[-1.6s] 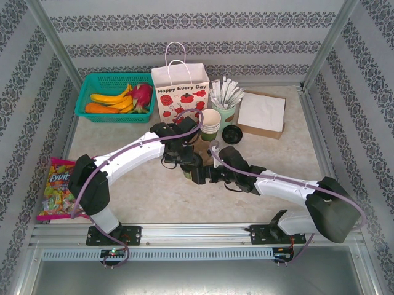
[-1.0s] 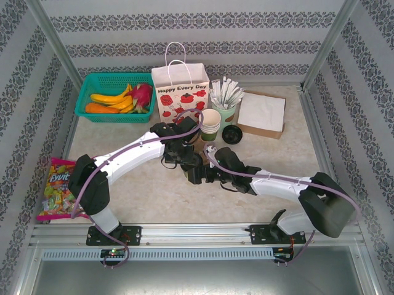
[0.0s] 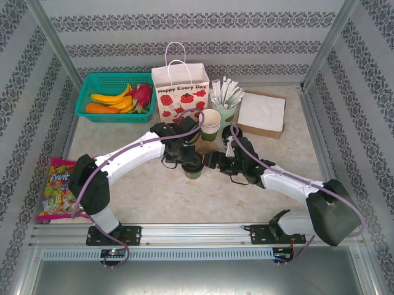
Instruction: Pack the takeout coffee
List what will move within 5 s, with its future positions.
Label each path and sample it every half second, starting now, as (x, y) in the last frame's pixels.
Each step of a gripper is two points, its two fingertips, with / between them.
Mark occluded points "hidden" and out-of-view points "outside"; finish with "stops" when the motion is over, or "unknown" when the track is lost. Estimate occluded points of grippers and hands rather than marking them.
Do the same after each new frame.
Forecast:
green coffee cup with black lid: (193, 167) (192, 167) (191, 167) (192, 168) (196, 170) (194, 171) (192, 171) (192, 171) (193, 171) (215, 170) (245, 156)
robot's left gripper: (185, 161)/(186, 161) (185, 164)/(186, 164) (184, 161)/(185, 161) (182, 161)/(182, 161) (185, 163)/(190, 164) (173, 161)/(187, 164) (148, 167)/(170, 164) (154, 168)/(176, 162) (155, 169)/(176, 164) (153, 164)/(174, 158) (149, 161)/(170, 154)
robot's right gripper: (203, 161)/(213, 165) (203, 163)/(211, 167) (201, 160)/(212, 165) (198, 158)/(211, 164) (198, 153)/(212, 160) (195, 155)/(210, 161) (185, 162)/(203, 163) (184, 168)/(204, 165) (184, 169)/(203, 166) (206, 168)/(223, 167) (241, 148)/(258, 153)

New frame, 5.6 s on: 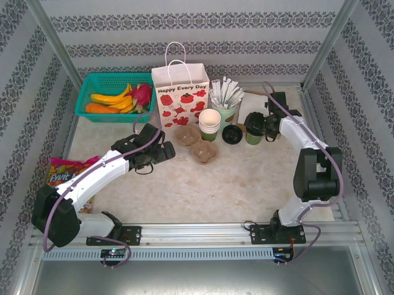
green coffee cup with black lid: (255, 132) (249, 117) stops
white paper bag with red print: (182, 96) (182, 96) (182, 96) (182, 96) (182, 96) (182, 96) (181, 97) (177, 100) (170, 117) (170, 132) (171, 139)
brown pulp cup carrier: (196, 144) (196, 144) (196, 144) (196, 144) (196, 144) (196, 144) (196, 144) (197, 147) (199, 157) (204, 165) (216, 167)
cardboard box of white napkins: (261, 114) (265, 104) stops
robot's left gripper: (148, 160)/(170, 153) (148, 159)/(169, 152) (148, 159)/(169, 151) (151, 156)/(171, 147) (144, 116)/(165, 106) (142, 79)/(156, 73) (150, 80)/(156, 78) (151, 86)/(151, 86) (143, 104)/(143, 104) (139, 118)/(139, 118) (144, 131)/(145, 131)
robot's right gripper: (248, 125)/(264, 132) (244, 109)/(259, 118) (244, 106)/(260, 114) (244, 106)/(261, 115) (252, 111)/(270, 121) (241, 137)/(261, 144) (238, 140)/(258, 147) (228, 150)/(246, 159) (219, 153)/(238, 161) (219, 162)/(232, 165) (238, 167)/(248, 168)

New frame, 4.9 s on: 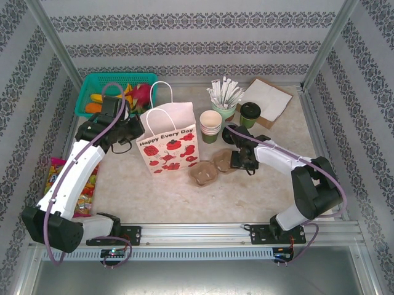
white paper bag with red print: (169, 138) (179, 143) (180, 151) (182, 160) (182, 163) (178, 162) (177, 160) (184, 159) (189, 159) stops
brown pulp cup carrier: (214, 167) (227, 167) (231, 171) (234, 176) (235, 176) (235, 175) (237, 166) (241, 159) (243, 158) (246, 162) (247, 164)
robot's left gripper: (141, 129)/(142, 129) (159, 139)/(159, 139) (153, 147)/(154, 147) (151, 149)/(151, 149) (153, 148)/(153, 148) (141, 148)/(154, 145) (140, 148)/(157, 146) (156, 150)/(173, 151) (157, 150)/(176, 152) (147, 147)/(167, 147) (147, 146)/(167, 147)
robot's right gripper: (236, 165)/(246, 166) (255, 167)/(265, 169) (247, 159)/(264, 161) (233, 156)/(252, 155) (218, 168)/(237, 169) (208, 173)/(226, 183) (212, 155)/(226, 169) (220, 143)/(233, 157) (231, 137)/(248, 147) (235, 152)/(253, 162) (238, 164)/(254, 168)

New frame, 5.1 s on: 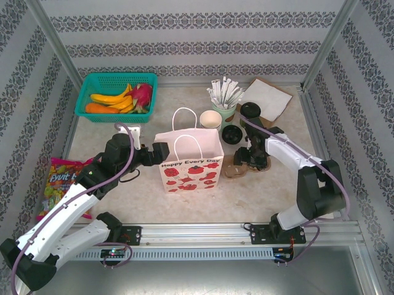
white paper bag with red print: (189, 159) (189, 159) (189, 159) (189, 159) (189, 159) (189, 159) (191, 158) (191, 158) (191, 158) (192, 158) (197, 160)
brown pulp cup carrier: (247, 164) (247, 164) (247, 163) (250, 158) (254, 149) (246, 138) (222, 122) (206, 112) (200, 112) (199, 127) (199, 138)
robot's left gripper: (146, 146)/(167, 146) (144, 145)/(165, 145) (144, 138)/(165, 140) (149, 123)/(170, 131) (176, 116)/(189, 130) (186, 114)/(186, 115) (187, 116)/(187, 116) (189, 117)/(189, 117) (189, 117)/(189, 117) (187, 116)/(187, 116) (186, 115)/(187, 115)
robot's right gripper: (238, 165)/(253, 167) (240, 164)/(251, 164) (241, 165)/(247, 164) (246, 159)/(248, 159) (261, 145)/(262, 146) (253, 137)/(254, 137) (237, 110)/(238, 111) (210, 111)/(210, 112) (205, 112)/(206, 113) (205, 127)/(206, 128) (205, 139)/(206, 139)

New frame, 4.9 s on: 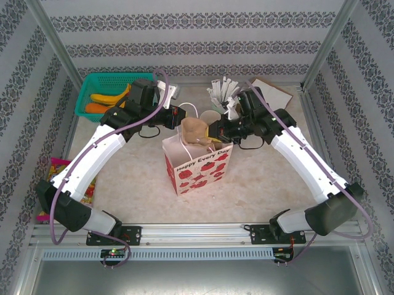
brown pulp cup carrier: (199, 136) (197, 146) (195, 149) (194, 153) (195, 158) (197, 161) stops
robot's left gripper: (187, 116)/(187, 116) (186, 114)/(187, 114) (190, 115)/(190, 115) (189, 112)/(189, 112) (184, 109)/(185, 109) (188, 109)/(188, 109) (182, 108)/(187, 109) (163, 130)/(175, 143) (188, 160)/(192, 170) (192, 169)/(194, 178) (175, 148)/(182, 162)
robot's right gripper: (206, 136)/(207, 137) (203, 145)/(205, 145) (203, 146)/(204, 147) (201, 150)/(203, 150) (201, 156)/(202, 156) (199, 163)/(200, 163) (198, 164)/(199, 163) (198, 165)/(199, 165) (195, 162)/(196, 162) (197, 164)/(198, 164) (199, 170)/(200, 169)

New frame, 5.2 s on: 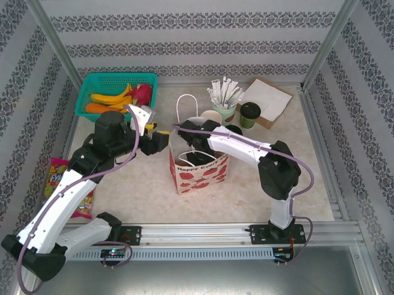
white paper bag with red print: (198, 156) (197, 156) (196, 155) (196, 156) (197, 156) (197, 157) (196, 157) (203, 156) (208, 156) (205, 160) (203, 162)
robot's left gripper: (158, 126)/(170, 135) (171, 100)/(183, 104) (182, 102)/(182, 102) (177, 103)/(177, 103) (178, 103)/(178, 103) (178, 103)/(178, 103) (179, 103)/(179, 103) (180, 103)/(180, 103) (180, 104)/(180, 104) (181, 107)/(181, 107) (183, 111)/(183, 111)
robot's right gripper: (199, 170)/(200, 170) (198, 169)/(200, 169) (197, 171)/(198, 171) (195, 173)/(201, 172) (190, 167)/(204, 164) (199, 172)/(200, 172) (200, 176)/(201, 176) (195, 170)/(200, 169) (188, 157)/(198, 155) (175, 153)/(194, 147) (176, 142)/(194, 128)

